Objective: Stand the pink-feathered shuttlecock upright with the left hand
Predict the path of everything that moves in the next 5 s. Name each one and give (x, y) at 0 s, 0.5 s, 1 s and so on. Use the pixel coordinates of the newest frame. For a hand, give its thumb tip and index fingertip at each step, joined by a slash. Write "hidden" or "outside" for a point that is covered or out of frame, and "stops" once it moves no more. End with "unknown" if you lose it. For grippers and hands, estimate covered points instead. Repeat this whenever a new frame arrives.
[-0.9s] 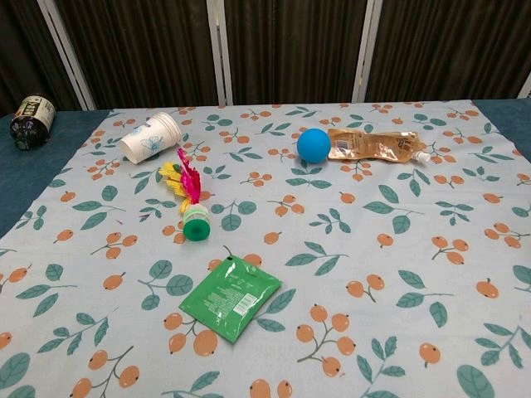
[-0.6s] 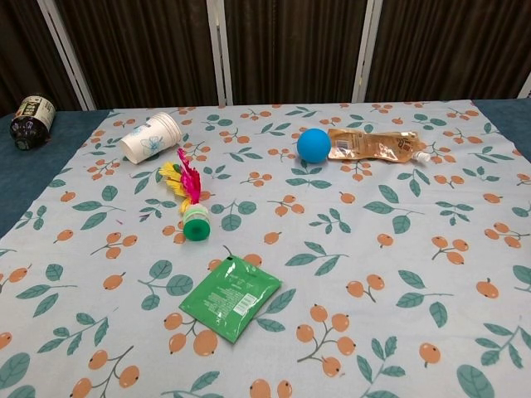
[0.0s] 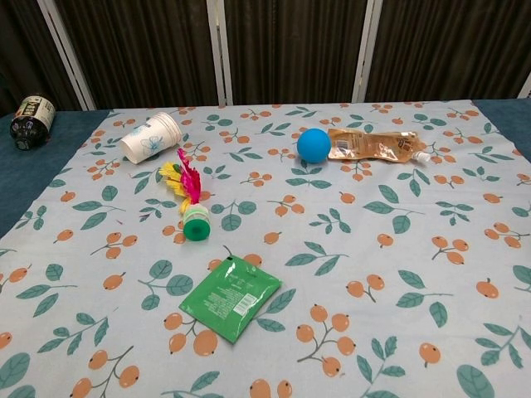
pink-feathered shuttlecock: (188, 196) (188, 196) (188, 196) (188, 196) (188, 196) (188, 196) (189, 196) (191, 192) (198, 170) (204, 127) (198, 136)
left robot hand: outside (89, 119)/(98, 99) (148, 150)/(155, 135) (176, 155)/(182, 144) (180, 161)/(187, 151) (178, 163)/(184, 154) (180, 162)/(184, 158) (183, 156)/(188, 152) (195, 131)/(200, 126) (197, 97)/(204, 93) (195, 97)/(201, 93)

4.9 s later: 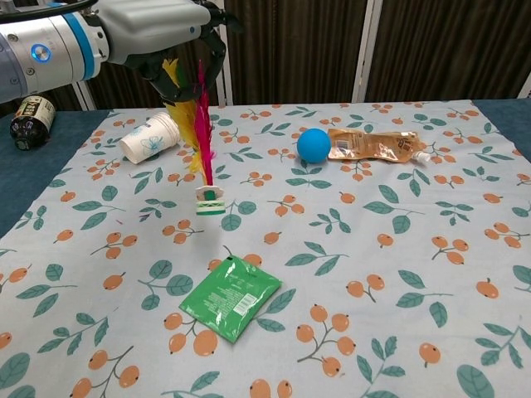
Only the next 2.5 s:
pink-feathered shuttlecock: (197, 133) (201, 146) (196, 162) (183, 182) (179, 196) (165, 208)
left robot hand: (196, 92)/(202, 88) (189, 117)/(196, 113) (183, 134)/(189, 130) (179, 153)/(186, 149) (178, 170)/(211, 142) (129, 146)/(178, 77)

